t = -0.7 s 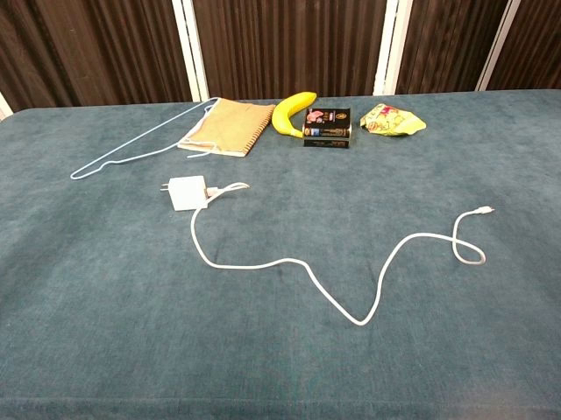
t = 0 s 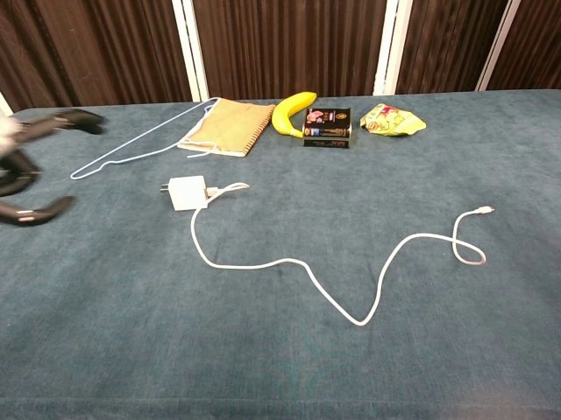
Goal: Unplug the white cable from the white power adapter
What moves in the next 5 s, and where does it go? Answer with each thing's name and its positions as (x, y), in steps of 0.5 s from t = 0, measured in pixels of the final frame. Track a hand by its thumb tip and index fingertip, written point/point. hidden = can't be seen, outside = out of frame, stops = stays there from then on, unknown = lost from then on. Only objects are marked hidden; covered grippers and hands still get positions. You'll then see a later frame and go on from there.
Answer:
white power adapter: (188, 192) (188, 192) (188, 193) (188, 194) (202, 194) (206, 192) (189, 182) (190, 181) stops
left hand: (72, 199)/(103, 130) (161, 200)/(179, 148) (185, 203)/(194, 163) (194, 206)/(195, 178) (209, 207)/(211, 178) (214, 207)/(219, 172) (199, 198)/(203, 162) (200, 197)/(204, 160) (201, 198)/(206, 161) stops
right hand: outside outside outside outside outside outside (357, 156)/(359, 111) (283, 171)/(290, 143) (247, 184)/(255, 161) (228, 185)/(237, 166) (222, 182)/(231, 171)

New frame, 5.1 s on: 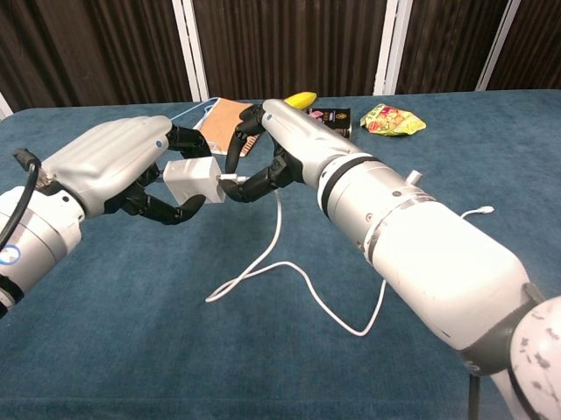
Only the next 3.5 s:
white power adapter: (194, 180) (191, 177) (187, 176) (182, 182) (183, 215) (196, 217) (209, 213) (211, 212)
white USB cable: (345, 260) (345, 259) (361, 249) (380, 239) (398, 239) (403, 240) stops
left hand: (204, 197)/(209, 159) (203, 194)/(209, 157) (196, 192)/(202, 157) (190, 198)/(195, 165) (189, 227)/(194, 200) (188, 229)/(204, 193) (135, 204)/(163, 143) (69, 176)/(103, 96)
right hand: (221, 182)/(230, 172) (218, 180)/(226, 171) (271, 165)/(278, 156) (336, 155)/(342, 148) (405, 185)/(405, 173) (418, 192)/(411, 153) outside outside

